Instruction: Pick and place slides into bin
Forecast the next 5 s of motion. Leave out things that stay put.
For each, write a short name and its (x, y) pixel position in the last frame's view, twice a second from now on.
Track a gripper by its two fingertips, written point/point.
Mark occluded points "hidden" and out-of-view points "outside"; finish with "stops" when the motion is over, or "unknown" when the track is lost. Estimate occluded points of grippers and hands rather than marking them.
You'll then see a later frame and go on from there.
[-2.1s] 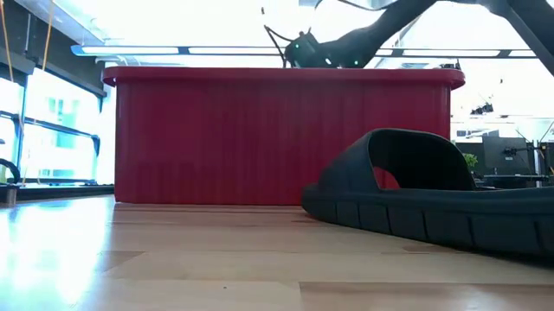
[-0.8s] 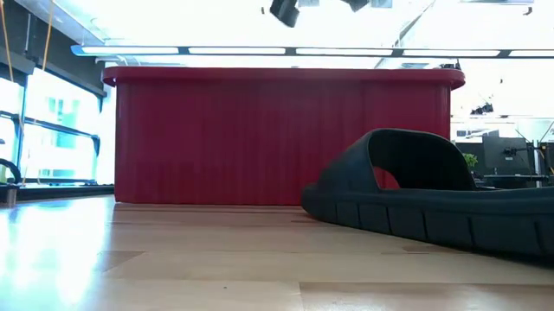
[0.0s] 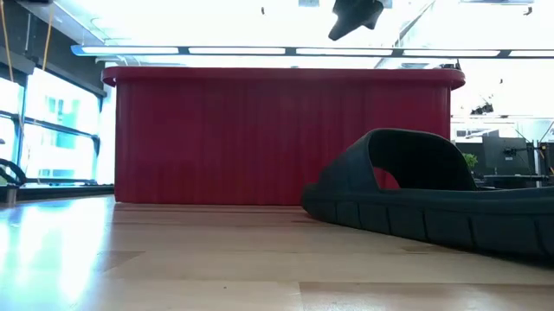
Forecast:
robot's left gripper: outside outside outside outside outside outside outside outside (245, 24)/(245, 24) (221, 109)/(221, 109) (231, 124)/(235, 125)
robot's right gripper: (332, 17)/(330, 39) (331, 15)/(330, 37) (331, 15)/(329, 37) (331, 16)/(329, 38) (329, 14)/(328, 36) (330, 13)/(328, 36) (325, 19)/(328, 40) (416, 37)/(418, 56) (449, 5)/(452, 31) (429, 5)/(433, 26) (421, 116)/(416, 117)

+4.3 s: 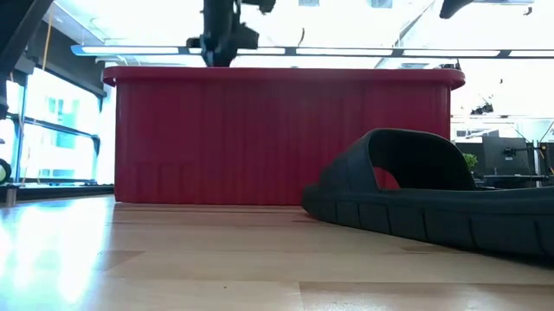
black slide sandal: (440, 199) (442, 199) (443, 199) (435, 198) (419, 195) (404, 192) (345, 82) (314, 9) (323, 9) hidden hidden
robot's left gripper: (221, 81)/(221, 81) (231, 124)/(233, 125) (232, 125)/(240, 125) (250, 104)/(260, 101) (282, 30)/(290, 23) (288, 10)/(296, 3) outside outside outside outside outside
robot's right gripper: outside/(444, 21) (434, 88)/(431, 95) (432, 140)/(412, 135) (431, 116)/(404, 117) (412, 165)/(390, 150) (371, 158)/(368, 151) (352, 100)/(352, 100) outside (353, 43)/(353, 43) (382, 125)/(382, 125) (352, 117)/(365, 117)

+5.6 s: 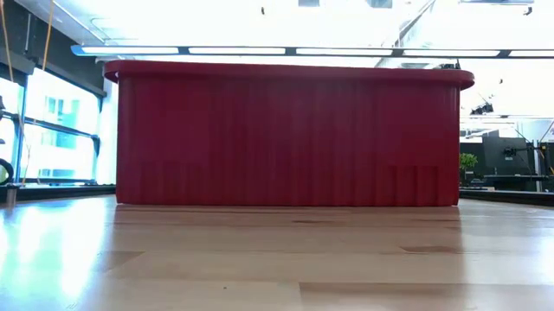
robot's left gripper: outside outside outside outside outside outside (141, 10)/outside (148, 35)/(136, 20) (148, 39)/(136, 25) stops
robot's right gripper: outside outside outside outside outside outside/(422, 2) outside/(420, 9) outside/(415, 22) (423, 6)/(412, 30) outside outside

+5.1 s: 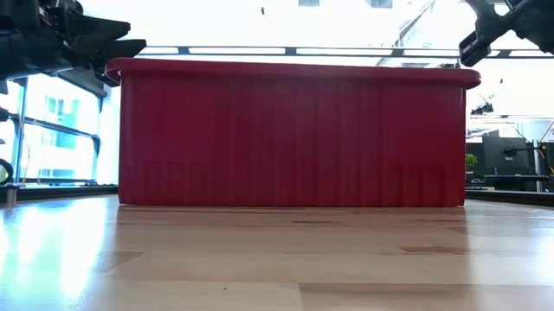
robot's right gripper: outside outside outside outside/(445, 22) (441, 59)/(431, 81) (433, 76)/(428, 95) stops

